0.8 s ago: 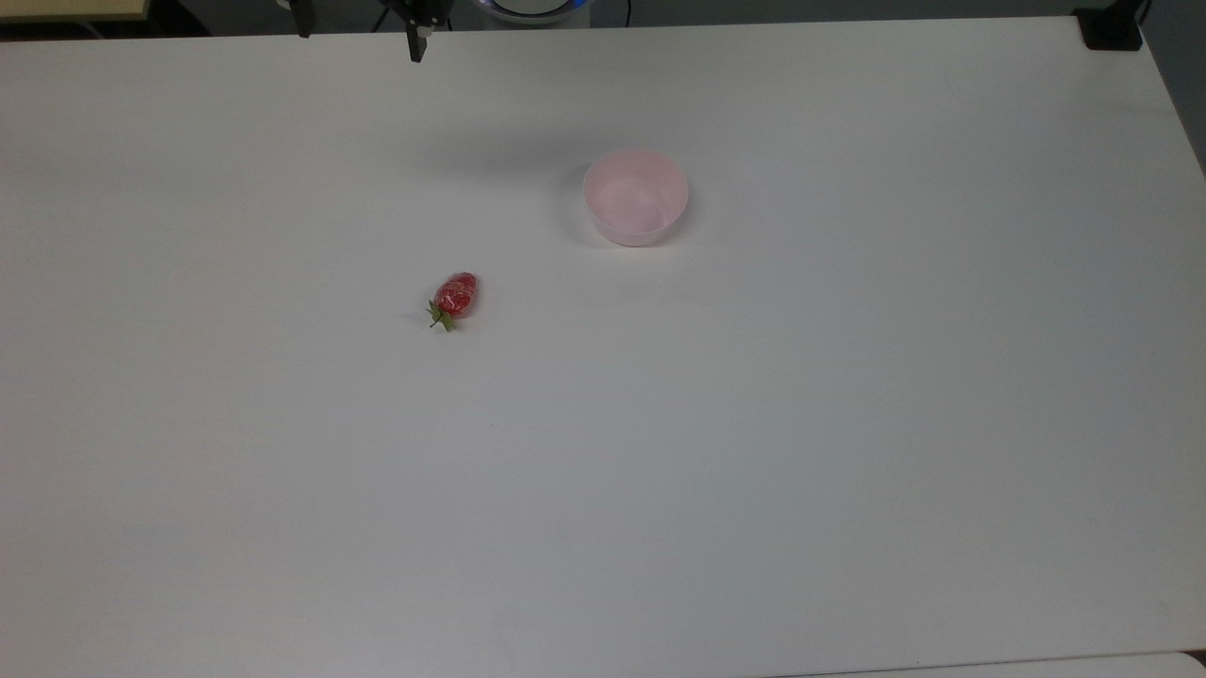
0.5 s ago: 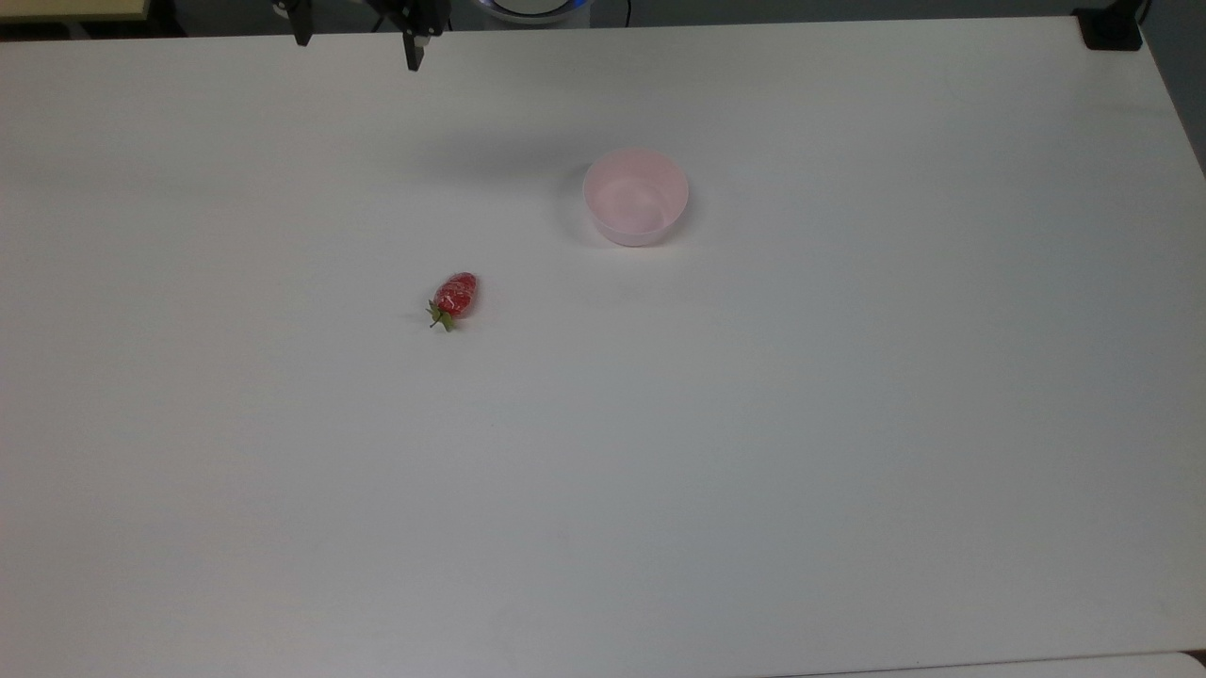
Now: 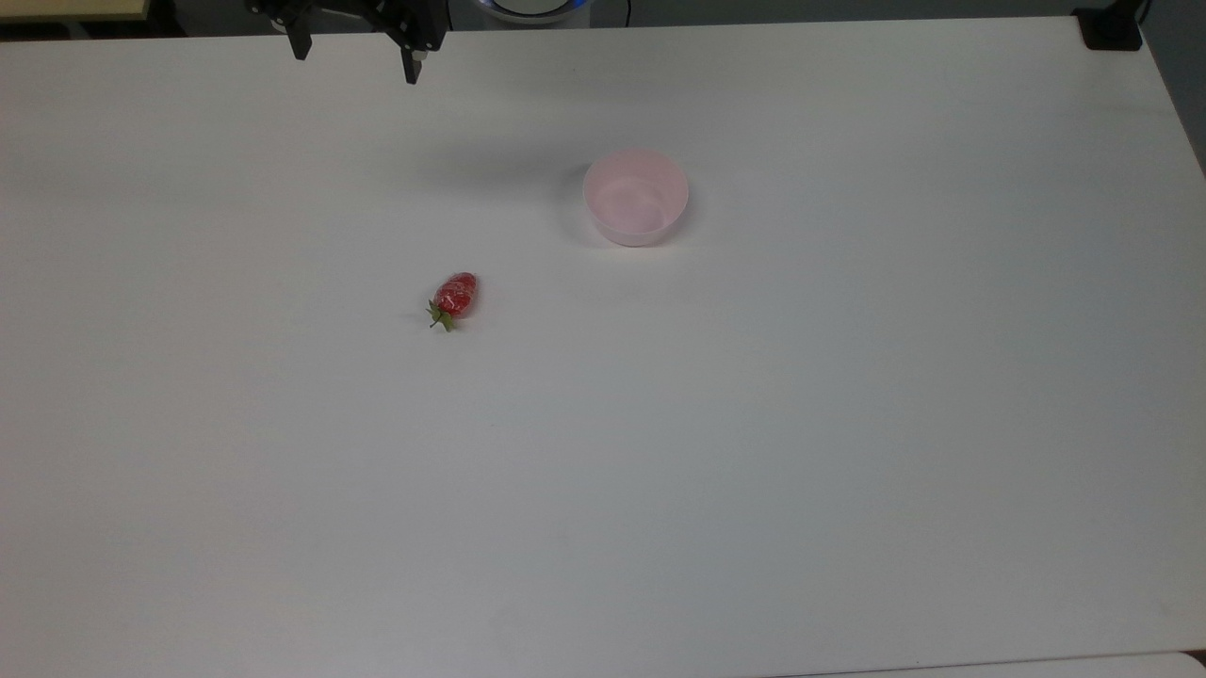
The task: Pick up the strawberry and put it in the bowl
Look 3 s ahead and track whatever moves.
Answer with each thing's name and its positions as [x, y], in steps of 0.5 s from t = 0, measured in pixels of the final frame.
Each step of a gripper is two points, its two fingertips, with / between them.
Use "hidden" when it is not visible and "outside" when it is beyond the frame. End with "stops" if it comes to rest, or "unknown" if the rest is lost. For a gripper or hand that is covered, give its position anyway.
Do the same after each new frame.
red strawberry: [454, 299] [454, 299] [454, 299] [451, 301] [446, 296] [530, 239] [631, 173]
black robot gripper: [301, 58]/[413, 83] [367, 178]/[469, 196] [395, 268]/[481, 285] [424, 301]/[473, 311] [427, 298]/[466, 305] [510, 242]/[549, 246] [610, 177]/[648, 177]

